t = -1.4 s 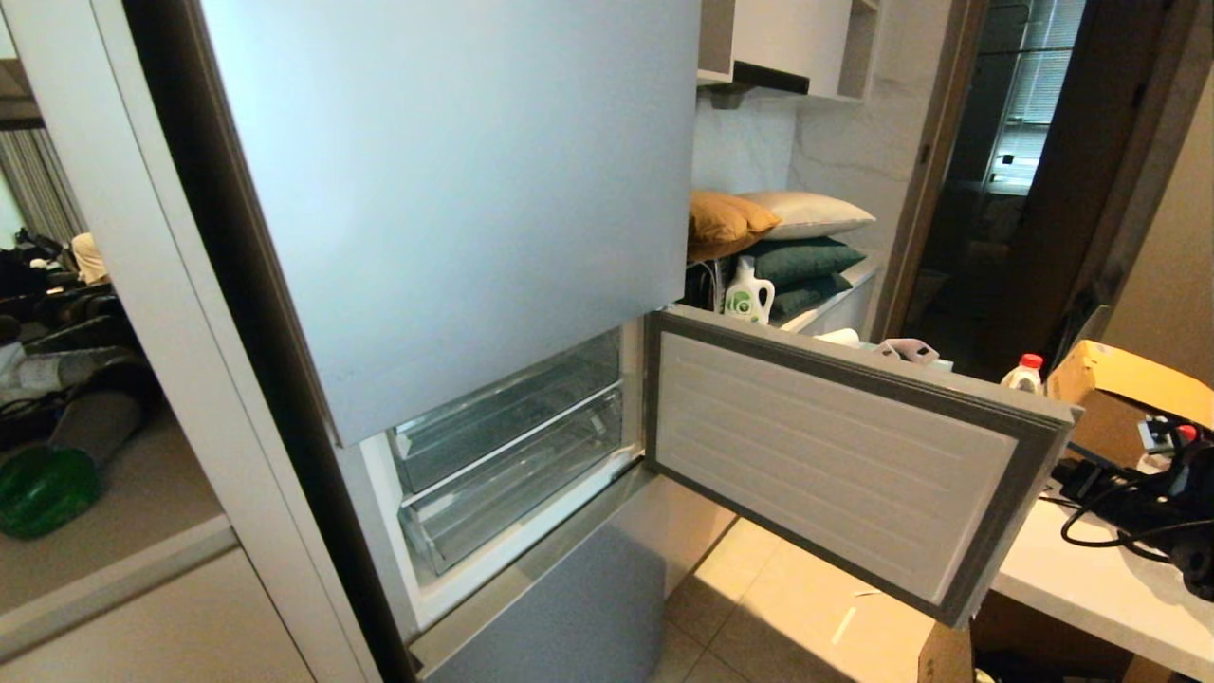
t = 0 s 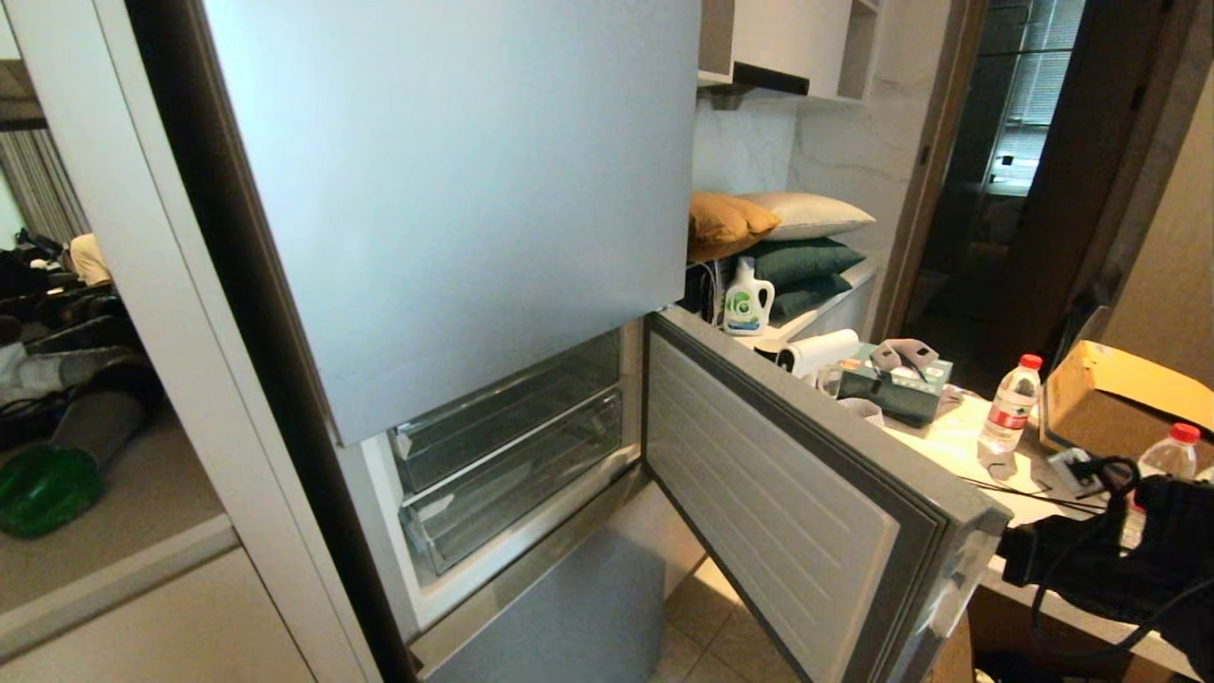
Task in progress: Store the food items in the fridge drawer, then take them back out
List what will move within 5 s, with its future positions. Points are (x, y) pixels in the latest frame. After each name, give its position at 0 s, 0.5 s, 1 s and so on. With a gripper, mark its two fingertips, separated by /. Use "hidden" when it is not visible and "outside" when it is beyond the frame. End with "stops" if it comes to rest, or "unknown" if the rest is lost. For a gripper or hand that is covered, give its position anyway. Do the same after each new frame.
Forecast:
silver fridge compartment door: (797, 499) (731, 508) (666, 516) (595, 520) (565, 515) (541, 498) (526, 477) stops
robot's right gripper: (938, 513)/(939, 512) (821, 548)/(822, 548) (704, 527)/(705, 527) (609, 470)/(611, 469) (570, 456)/(572, 456) (548, 428)/(549, 427) (539, 430)/(541, 429) (580, 476)/(582, 475) (917, 408)/(920, 408) outside outside

